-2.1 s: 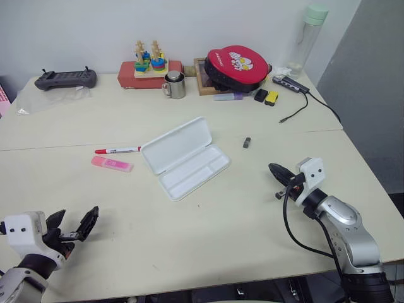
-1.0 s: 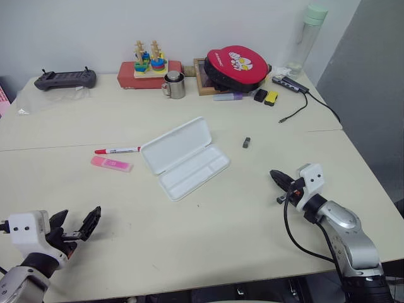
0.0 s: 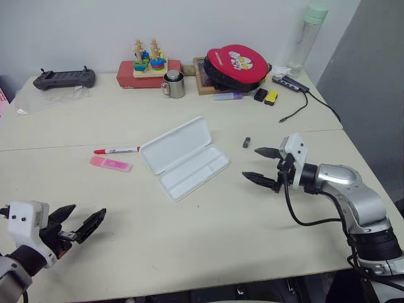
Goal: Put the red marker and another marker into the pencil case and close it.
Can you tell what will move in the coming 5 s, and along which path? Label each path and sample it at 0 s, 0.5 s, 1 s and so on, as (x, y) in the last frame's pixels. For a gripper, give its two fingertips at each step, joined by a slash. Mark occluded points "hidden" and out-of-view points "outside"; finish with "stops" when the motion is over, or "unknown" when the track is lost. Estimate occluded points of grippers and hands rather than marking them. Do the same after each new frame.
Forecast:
white pencil case: (185, 158) (183, 159) (184, 158) (184, 158) (190, 156) (184, 168) (176, 185) (189, 179) stops
left gripper: (76, 205)/(105, 209) (80, 199)/(109, 205) (79, 206)/(109, 212) (78, 209)/(108, 214) (79, 207)/(109, 212) (84, 204)/(114, 209) (90, 199)/(119, 205) (93, 197)/(120, 204) (88, 197)/(117, 204) (69, 183)/(102, 187) (76, 146)/(104, 159)
right gripper: (254, 150)/(242, 173) (221, 152)/(222, 182) (212, 165)/(220, 192) (213, 166)/(221, 187) (216, 173)/(218, 181) (212, 189)/(214, 192) (208, 206)/(209, 210) (212, 201)/(214, 208) (211, 190)/(216, 212) (205, 149)/(204, 171) (209, 152)/(208, 175)

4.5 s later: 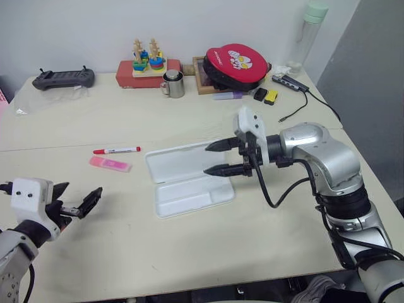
red and white marker: (117, 150) (116, 150) (115, 149) (111, 151) (112, 152) (110, 150) (107, 142) (104, 135) (160, 156) (185, 184) (194, 179)
pink highlighter: (110, 165) (110, 164) (109, 164) (105, 166) (105, 167) (103, 170) (102, 173) (101, 176) (101, 177) hidden (106, 175)
left gripper: (69, 183)/(102, 187) (76, 146)/(104, 159) (87, 119)/(109, 140) (106, 134)/(123, 152) (113, 145)/(125, 156) (117, 146)/(122, 151) (114, 137)/(119, 142) (111, 128)/(116, 133) (167, 148)/(171, 156) (193, 178)/(195, 186) (199, 175)/(202, 182)
right gripper: (205, 149)/(204, 171) (209, 152)/(208, 175) (213, 155)/(212, 179) (214, 156)/(212, 179) (215, 157)/(213, 180) (216, 157)/(214, 179) (217, 157)/(215, 179) (218, 157)/(217, 179) (222, 157)/(221, 180) stops

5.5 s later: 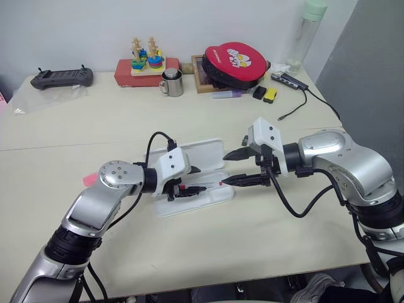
pink highlighter: (106, 175) (106, 175) (108, 174) (110, 174) (109, 173) (108, 173) (110, 176) (123, 177) (144, 180) (184, 189) (187, 197)
left gripper: (201, 170)/(206, 188) (150, 134)/(169, 162) (92, 148)/(121, 164) (92, 156)/(117, 169) (104, 160)/(122, 171) (113, 164)/(125, 172) (115, 166)/(125, 174) (132, 164)/(141, 175) (156, 165)/(163, 179) (193, 179)/(198, 191) (195, 189)/(200, 201)
right gripper: (223, 158)/(222, 181) (222, 162)/(222, 186) (204, 155)/(205, 184) (203, 144)/(201, 171) (205, 143)/(203, 170) (207, 143)/(205, 170) (207, 144)/(206, 171) (210, 145)/(208, 171) (212, 147)/(210, 172) stops

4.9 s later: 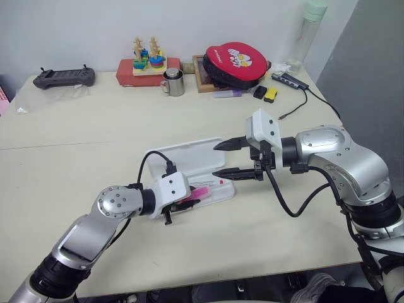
small dark gray eraser: hidden hidden hidden hidden (246, 140) (244, 140) (244, 140) (243, 138) (240, 138) (240, 128) (227, 151)
left gripper: (196, 189)/(201, 201) (195, 188)/(199, 200) (195, 186)/(201, 204) (178, 162)/(189, 190) (147, 121)/(166, 153) (136, 109)/(159, 139) (134, 107)/(158, 136) (134, 110)/(158, 139) (134, 110)/(158, 138) (135, 129)/(157, 157) (142, 164)/(156, 194)
right gripper: (213, 148)/(212, 173) (213, 148)/(212, 173) (213, 148)/(212, 174) (215, 147)/(213, 172) (229, 131)/(224, 152) (251, 124)/(243, 138) (248, 124)/(237, 137) (247, 128)/(238, 141) (244, 136)/(241, 141) (244, 126)/(241, 132) (233, 147)/(232, 156)

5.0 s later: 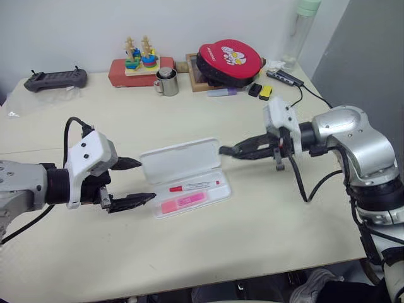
small dark gray eraser: (227, 151) (222, 166) (217, 181) (217, 189) (222, 191) stops
left gripper: (142, 164)/(156, 194) (144, 163)/(157, 193) (145, 161)/(157, 191) (145, 161)/(157, 191) (141, 157)/(156, 186) (131, 150)/(149, 174) (118, 143)/(138, 163) (117, 140)/(136, 156) (122, 135)/(137, 148) (127, 131)/(138, 140) (134, 133)/(136, 135)
right gripper: (233, 147)/(232, 156) (227, 162)/(226, 170) (221, 177)/(221, 184) (221, 184)/(222, 191) (219, 168)/(223, 190) (219, 153)/(222, 178) (225, 155)/(225, 165) (227, 157)/(227, 161) (229, 159)/(229, 163) (231, 161)/(231, 165) (232, 162)/(232, 165)

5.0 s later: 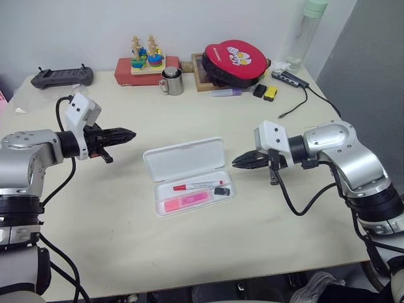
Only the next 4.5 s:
white pencil case: (189, 177) (191, 176) (189, 177) (191, 183) (193, 190) (195, 197) (193, 197) (198, 196) stops
left gripper: (134, 133)/(136, 135) (145, 139)/(146, 141) (160, 146)/(162, 148) (171, 161)/(172, 163) (183, 179)/(184, 181) (194, 196)/(195, 199) (191, 196)/(192, 199) (150, 185)/(151, 187) (105, 191)/(108, 191) (87, 193)/(110, 190)
right gripper: (232, 162)/(232, 165) (234, 165)/(235, 168) (235, 167)/(235, 170) (235, 168)/(235, 171) (235, 168)/(235, 171) (235, 169)/(235, 172) (235, 169)/(235, 172) (254, 172)/(254, 175) (262, 159)/(261, 162) (276, 157)/(259, 165)

